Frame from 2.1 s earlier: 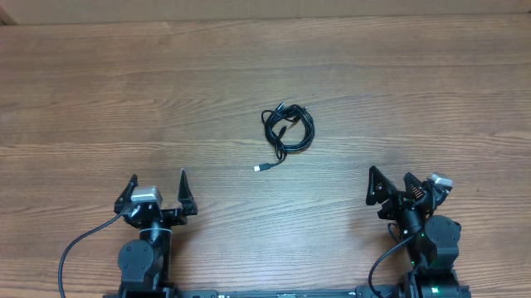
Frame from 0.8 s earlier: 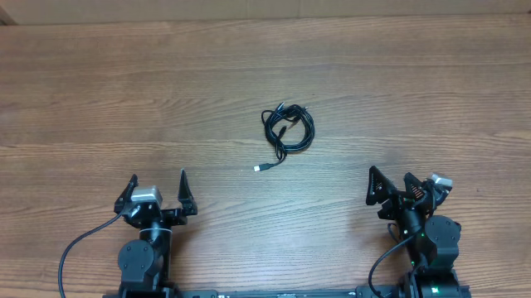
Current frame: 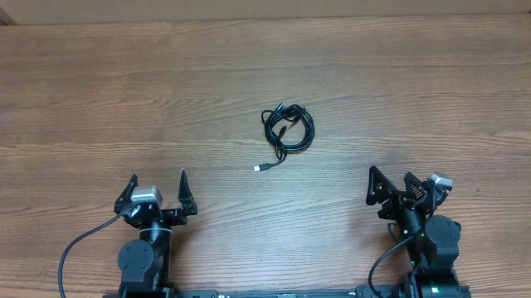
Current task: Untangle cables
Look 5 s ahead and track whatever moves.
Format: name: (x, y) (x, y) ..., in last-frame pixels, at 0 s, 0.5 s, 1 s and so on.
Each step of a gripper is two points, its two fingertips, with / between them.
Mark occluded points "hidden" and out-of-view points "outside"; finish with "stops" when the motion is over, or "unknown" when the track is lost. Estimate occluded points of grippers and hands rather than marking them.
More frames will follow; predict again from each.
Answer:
black USB cable: (287, 132) (287, 132) (287, 132) (287, 132) (287, 132) (287, 132) (287, 132) (287, 132) (288, 132) (289, 132) (238, 105)
thin black cable: (290, 128) (290, 128) (290, 128) (290, 128) (290, 128) (290, 128) (290, 128) (290, 128) (290, 129) (292, 129) (240, 104)
robot's left gripper: (137, 177)/(181, 172) (137, 177)/(181, 172) (137, 177)/(181, 172) (137, 177)/(181, 172) (149, 167)/(195, 171) (165, 72)/(212, 80) (273, 79)/(289, 107) (273, 73)/(285, 104) (275, 90)/(286, 117) (276, 114)/(277, 114) (258, 55)/(258, 55)
robot's right gripper: (373, 169)/(406, 175) (359, 172)/(391, 166) (386, 159)/(431, 146) (387, 87)/(435, 86) (353, 93)/(392, 95) (350, 101)/(389, 102) stops

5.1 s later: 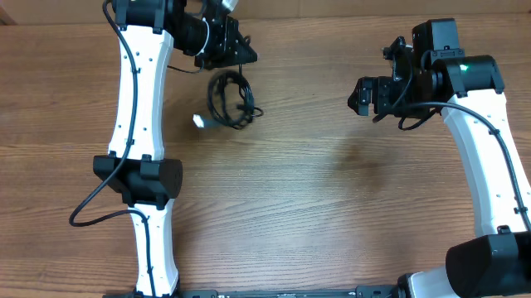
black USB cable: (230, 101) (264, 122) (265, 115) (265, 115) (265, 115) (264, 117) (264, 121) (292, 126) (337, 131) (349, 99) (340, 94)
thin black cable: (232, 100) (266, 122) (267, 115) (267, 115) (267, 115) (266, 117) (266, 121) (294, 125) (339, 130) (350, 98) (342, 92)
robot's left gripper: (255, 57)/(255, 57) (208, 77)/(240, 47) (223, 15)/(272, 12) (203, 21)/(260, 27) (198, 27)/(255, 36) (198, 27)/(255, 36) (198, 26)/(255, 37) (190, 23)/(248, 36) (186, 23)/(245, 35) (193, 32)/(248, 46) (195, 33)/(249, 49)
robot's right gripper: (351, 105)/(390, 106) (350, 104)/(389, 106) (317, 75)/(349, 71) (262, 79)/(289, 84) (258, 80)/(283, 85) (257, 76)/(282, 81) (262, 92)/(262, 92) (290, 55)/(290, 55) (355, 66)/(355, 66) (370, 57)/(424, 55) (353, 79)/(391, 96)

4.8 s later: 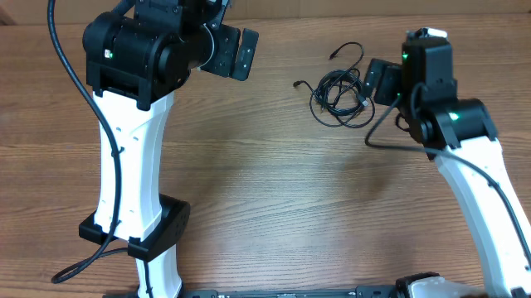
black USB cable: (340, 94) (340, 94) (340, 94) (337, 94) (380, 99) (366, 104) (351, 109) (347, 110) (360, 105) (370, 100) (360, 106)
thin black cable: (342, 92) (342, 92) (342, 92) (339, 94) (382, 99) (369, 106) (355, 113) (351, 117) (362, 115) (371, 114) (366, 114)
robot's left gripper: (195, 33)/(249, 49) (195, 33)/(249, 49) (195, 33)/(248, 49) (193, 32)/(247, 48) (228, 36)/(272, 59) (282, 45)/(311, 67) (300, 37)/(326, 58) (330, 29)/(352, 50) (341, 39)/(363, 59) (338, 36)/(358, 55) (363, 51)/(363, 52)
robot's right gripper: (369, 73)/(415, 82) (346, 99)/(363, 128) (347, 111)/(354, 133) (357, 113)/(357, 113) (367, 49)/(367, 49) (360, 58)/(361, 58) (373, 61)/(373, 61) (374, 65)/(374, 65) (379, 64)/(379, 64) (386, 58)/(386, 58) (377, 64)/(378, 64)

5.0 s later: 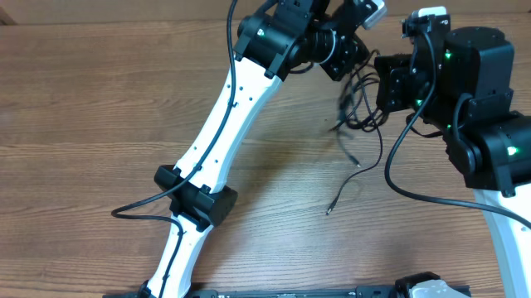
black USB cable: (360, 106) (344, 122) (366, 106) (366, 99) (370, 102) (368, 105) (367, 107) (367, 110) (369, 111) (371, 112) (345, 91)
thin black cable: (366, 114) (353, 125) (370, 115) (369, 107) (373, 111) (370, 114) (369, 116) (369, 118) (371, 119) (373, 119) (349, 96)
robot's left gripper: (363, 51)/(363, 52) (339, 32)/(339, 32) (347, 53)/(347, 53) (363, 69)/(363, 68) (354, 77)/(383, 46) (351, 53)/(383, 39) (325, 58)/(330, 75) (373, 42)/(371, 59) (381, 48)/(376, 68) (394, 45)/(389, 66) (391, 59)/(391, 59)
robot's right gripper: (377, 64)/(378, 64) (390, 70)/(390, 70) (399, 62)/(399, 62) (397, 54)/(397, 54) (396, 57)/(396, 57) (395, 59)/(395, 59) (395, 60)/(395, 60) (395, 63)/(395, 63) (399, 64)/(399, 64) stops

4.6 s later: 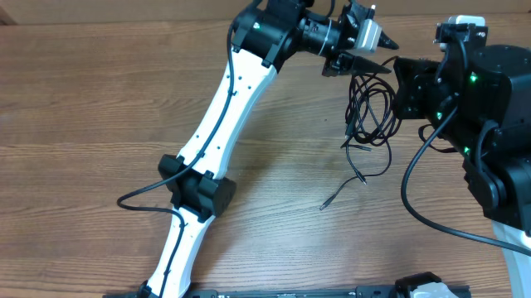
black USB cable: (372, 113) (338, 85) (304, 58) (300, 49) (304, 51) (307, 48) (312, 41) (295, 23) (225, 73) (209, 90) (208, 95)
thin black cable: (373, 119) (342, 91) (312, 62) (305, 54) (308, 56) (311, 53) (317, 48) (354, 48) (333, 82) (320, 83) (313, 72)
robot's left gripper: (395, 48)/(389, 67) (390, 55)/(390, 55) outside outside outside outside outside outside outside outside outside
robot's right gripper: (399, 65)/(399, 65) (397, 67)/(403, 67) (373, 63)/(419, 82) (333, 47)/(354, 78) (330, 46)/(351, 77) (337, 57)/(345, 70) (344, 67)/(344, 67) (432, 71)/(432, 71) (464, 73)/(464, 73) (422, 63)/(422, 63) (380, 8)/(380, 8)

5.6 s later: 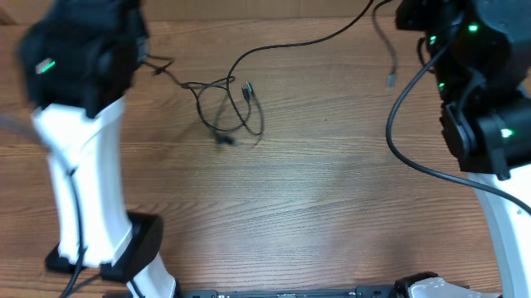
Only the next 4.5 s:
black USB cable: (207, 101) (201, 119) (208, 136) stops
thin black cable: (304, 60) (302, 97) (303, 143) (304, 147) (304, 147) (304, 147) (304, 147) (305, 148) (305, 149) (303, 144)
robot's left gripper: (91, 16)/(91, 16) (75, 45)/(134, 26) (92, 47)/(151, 29) (104, 49)/(162, 31) (114, 49)/(171, 32) (119, 52)/(175, 37) (125, 62)/(180, 50) stops
robot's right gripper: outside outside (355, 1)/(407, 7) (270, 65)/(304, 79) (243, 96)/(270, 108) (234, 105)/(261, 115) (236, 109)/(261, 117) (240, 109)/(262, 116) (252, 119)/(252, 119) (253, 110)/(253, 110)

